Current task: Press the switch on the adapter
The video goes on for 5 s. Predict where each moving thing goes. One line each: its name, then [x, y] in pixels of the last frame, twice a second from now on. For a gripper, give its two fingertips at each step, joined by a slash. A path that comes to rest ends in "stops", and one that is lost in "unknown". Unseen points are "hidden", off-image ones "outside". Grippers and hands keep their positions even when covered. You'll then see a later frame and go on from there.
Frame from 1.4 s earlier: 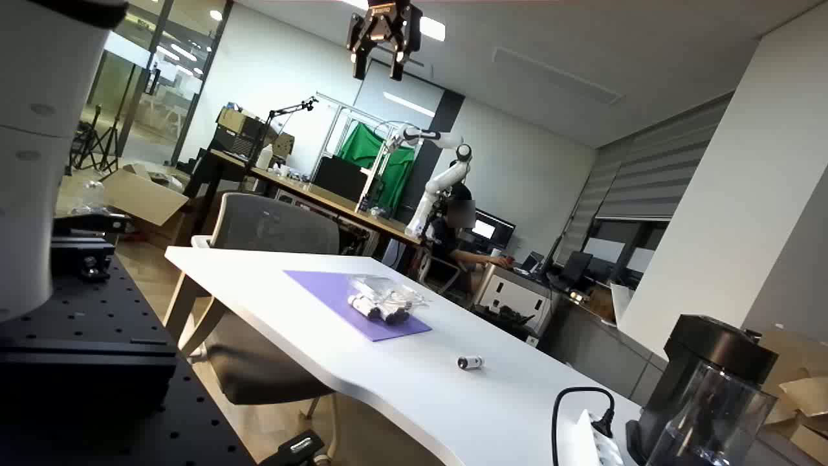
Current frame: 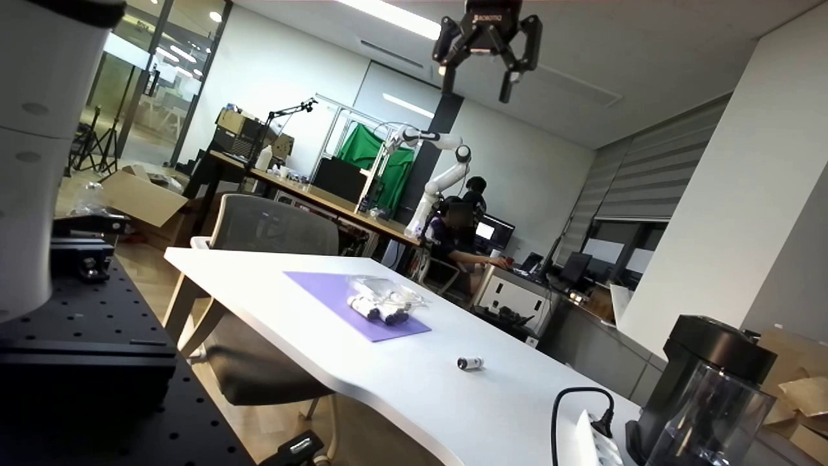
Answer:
gripper: [504, 100]/[451, 95] [526, 105]/[470, 98] [581, 109]/[517, 104] [667, 186]/[617, 177] [692, 291]/[683, 288] [719, 366]/[718, 366] [715, 363]/[715, 362] [709, 443]/[708, 442] outside outside outside

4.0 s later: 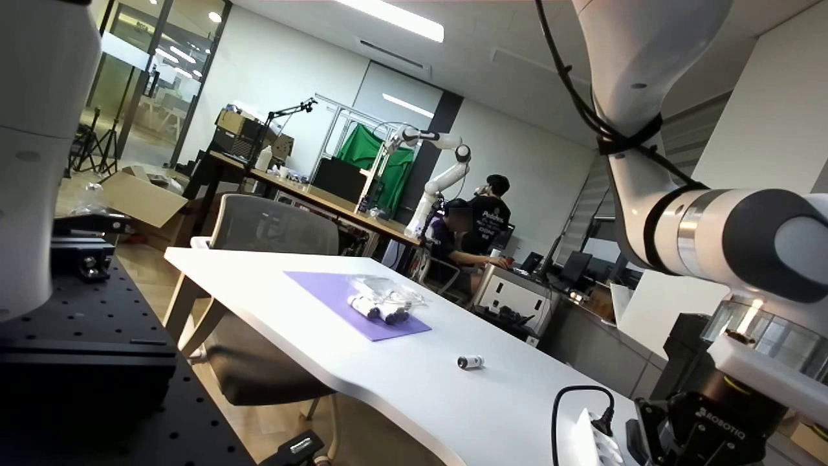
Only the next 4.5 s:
gripper: outside outside outside outside outside outside outside outside [646, 405]/[645, 405] [721, 333]/[680, 321]

